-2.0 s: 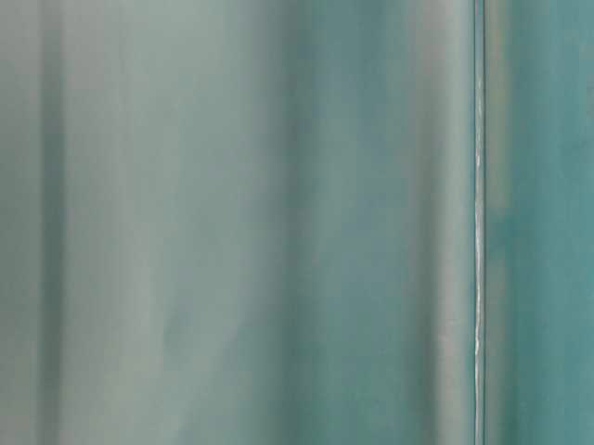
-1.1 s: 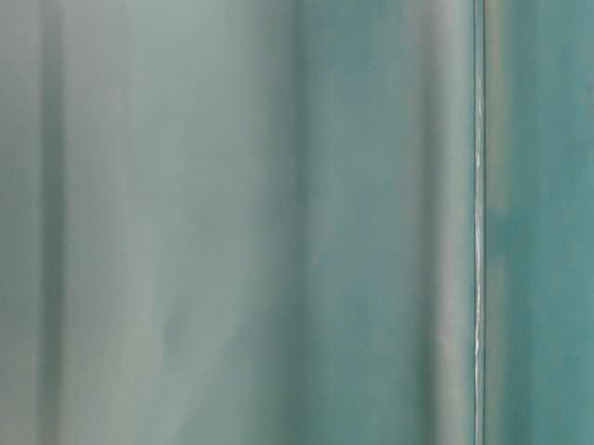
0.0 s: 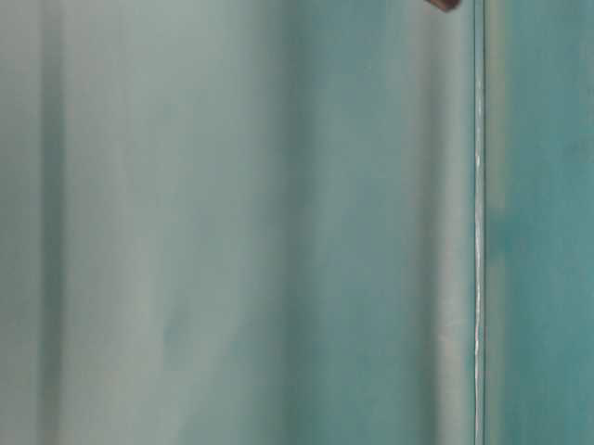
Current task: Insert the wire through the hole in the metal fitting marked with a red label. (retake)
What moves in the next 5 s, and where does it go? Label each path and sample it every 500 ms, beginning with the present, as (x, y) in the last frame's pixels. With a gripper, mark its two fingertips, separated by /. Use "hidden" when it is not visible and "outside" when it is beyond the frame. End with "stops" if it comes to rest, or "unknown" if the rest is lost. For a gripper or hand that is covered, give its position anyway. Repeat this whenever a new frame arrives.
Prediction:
thin white wire: hidden hidden hidden hidden hidden hidden hidden hidden hidden (555, 88) (476, 79)
right gripper: (450, 8)/(483, 0) (523, 51)/(560, 26) (577, 77)/(590, 51) outside outside outside outside outside outside (551, 108)/(557, 104) (474, 91)/(480, 86)
left gripper: outside (460, 443)/(470, 443) (477, 433)/(488, 438) (482, 430)/(494, 436) (482, 430)/(494, 436) (482, 430)/(494, 436) (482, 430)/(494, 436) (482, 430)/(494, 436) (479, 430)/(491, 435) (474, 428)/(485, 435) (454, 421)/(466, 427)

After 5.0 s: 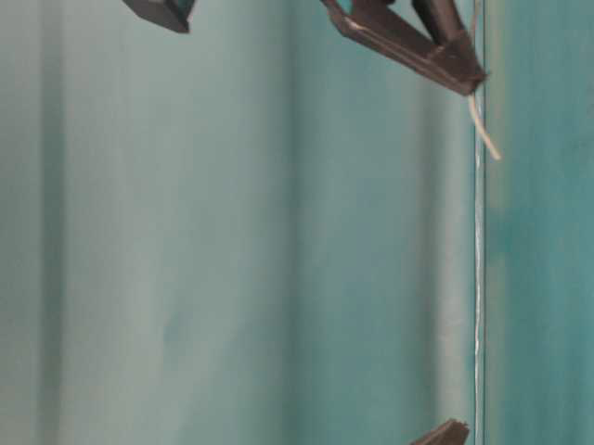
thin white wire: (473, 79) (474, 70) (503, 66) (554, 67) hidden hidden hidden hidden hidden hidden hidden
right gripper: (471, 91)/(478, 85) (471, 69)/(478, 65) (502, 49)/(509, 45) (552, 44)/(560, 39) outside outside outside outside outside outside outside
left gripper: (454, 421)/(466, 426) (455, 421)/(468, 427) (506, 419)/(522, 423) (548, 411)/(564, 414) outside outside outside outside outside outside outside

